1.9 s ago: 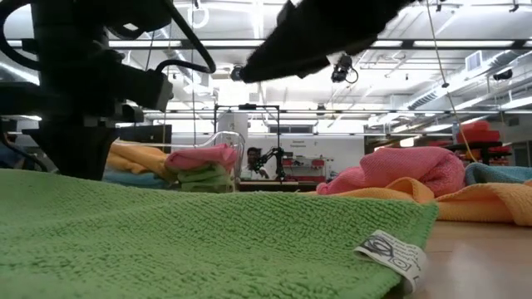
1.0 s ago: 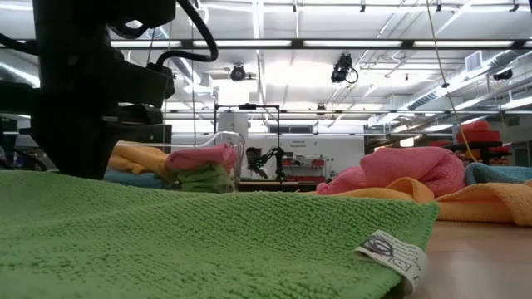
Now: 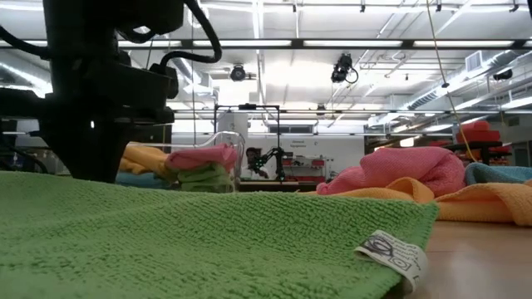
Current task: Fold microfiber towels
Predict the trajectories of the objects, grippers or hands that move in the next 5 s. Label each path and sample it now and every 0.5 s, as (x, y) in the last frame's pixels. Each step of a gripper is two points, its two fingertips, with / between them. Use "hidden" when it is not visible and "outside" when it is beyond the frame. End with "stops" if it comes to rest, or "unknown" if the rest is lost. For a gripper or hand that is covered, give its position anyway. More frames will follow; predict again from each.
green microfiber towel: (185, 236) (185, 236) (185, 236) (185, 236) (185, 236) (185, 236) (185, 236) (182, 234) (166, 234) (142, 234) (130, 234)
robot's left gripper: (106, 198)/(97, 200) (79, 192)/(70, 194) (83, 193)/(74, 195) (85, 193)/(74, 196) (83, 186)/(64, 190) (94, 192)/(64, 195) (79, 197)/(77, 198) (82, 180)/(79, 180) (65, 163)/(63, 163) (72, 166)/(65, 169) (70, 159)/(46, 165)
robot's right gripper: outside (168, 21)/(180, 43) (179, 57)/(191, 74) (214, 90)/(223, 104) (235, 83)/(244, 100) (229, 61)/(238, 80) (236, 71)/(243, 91) (235, 95)/(240, 112) (293, 130)/(283, 140) (284, 133)/(277, 142) (284, 132)/(278, 142)

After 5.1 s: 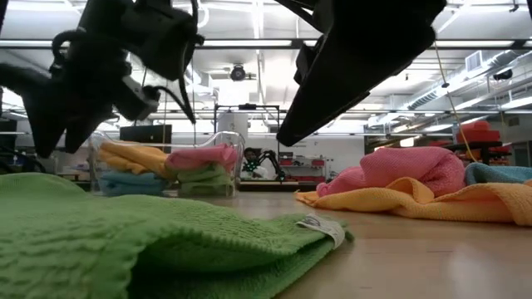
green microfiber towel: (130, 234) (130, 234) (130, 234) (130, 234) (130, 234) (130, 234) (130, 234) (177, 228) (289, 207) (309, 192) (306, 198)
robot's left gripper: (69, 153)/(43, 157) (109, 170)/(81, 167) (94, 168)/(59, 162) (94, 167)/(61, 162) (93, 167)/(62, 162) (98, 166)/(68, 160) (98, 166)/(69, 160) (96, 164)/(65, 157) (70, 162)/(33, 155) (119, 160)/(94, 154) (81, 161)/(48, 156)
robot's right gripper: (290, 133)/(282, 143) (289, 97)/(273, 104) (307, 185)/(280, 160) (311, 180)/(283, 152) (336, 218)/(292, 175) (343, 243)/(295, 195) (324, 252)/(294, 220) (344, 214)/(342, 213) (463, 90)/(462, 90) (463, 45)/(463, 45) (388, 102)/(388, 102)

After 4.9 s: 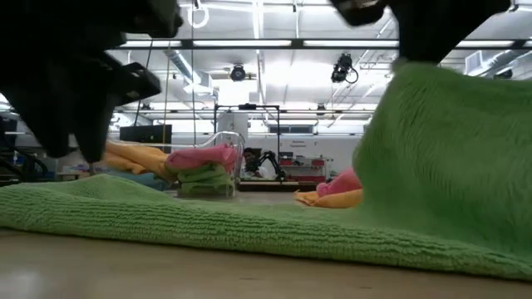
green microfiber towel: (309, 198) (291, 198) (271, 203) (257, 206) (249, 208) (236, 212) (228, 216) (227, 217) (226, 217) (221, 214) (216, 212)
robot's left gripper: (96, 159)/(65, 153) (56, 155)/(15, 149) (58, 153)/(20, 147) (60, 152)/(22, 146) (60, 151)/(25, 145) (60, 151)/(26, 145) (56, 152)/(22, 145) outside outside outside outside
robot's right gripper: (405, 86)/(405, 86) (312, 115)/(312, 115) (283, 158)/(283, 158) (273, 180)/(273, 180) (266, 178)/(265, 177) (265, 179)/(263, 178) (253, 165)/(250, 158) (248, 147)/(237, 143) (250, 189)/(237, 183) (250, 198)/(243, 191) (238, 145)/(235, 143)

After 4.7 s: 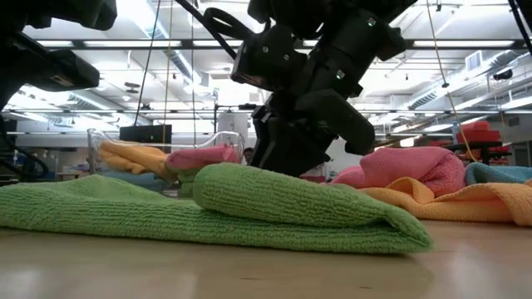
robot's left gripper: outside (19, 175)/outside outside (16, 205)/outside (39, 202)/outside (34, 207)/outside (71, 157)/(33, 159) (124, 193)/(101, 199) (78, 153)/(51, 154) (71, 211)/(26, 208) (55, 200)/(1, 179)
robot's right gripper: (248, 197)/(243, 190) (252, 154)/(247, 151) (231, 136)/(226, 139) (251, 177)/(245, 176) (265, 185)/(255, 184) (276, 196)/(267, 194) (279, 199)/(271, 197) stops

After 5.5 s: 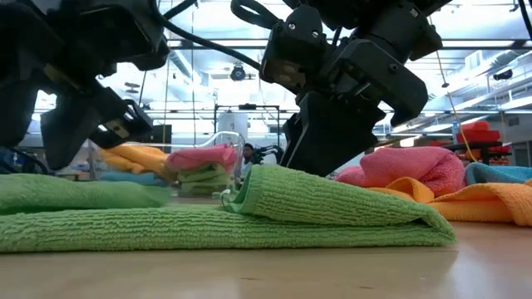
green microfiber towel: (214, 213) (214, 212) (213, 211) (210, 209) (198, 204) (189, 200) (192, 206) (199, 212) (205, 216) stops
robot's left gripper: (63, 164)/(18, 140) (93, 182)/(60, 169) (65, 180)/(34, 165) (63, 182)/(41, 173) (51, 166)/(49, 165) (1, 102)/outside outside outside outside outside (105, 163)/(68, 156)

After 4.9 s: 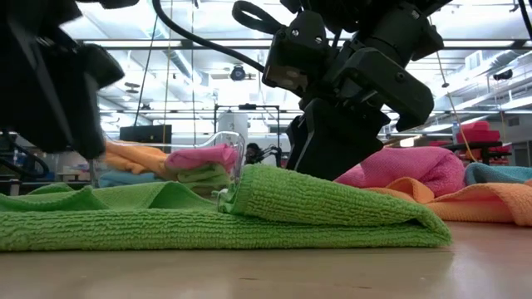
robot's left gripper: (98, 153)/(63, 144) (118, 185)/(88, 186) (99, 206)/(83, 209) (94, 178)/(93, 178) (65, 174)/(64, 174) (69, 173)/(69, 174) (51, 179)/(50, 180) (70, 159)/(43, 170) (90, 151)/(62, 156) (102, 186)/(84, 196) (106, 185)/(90, 193)
robot's right gripper: (284, 204)/(276, 201) (284, 204)/(276, 201) (284, 204)/(276, 201) (284, 204)/(277, 201) (284, 204)/(277, 201) (284, 204)/(276, 201) (284, 204)/(277, 201) (276, 195)/(270, 193) (232, 152)/(230, 155) (208, 175)/(209, 177) (209, 181)/(211, 182)

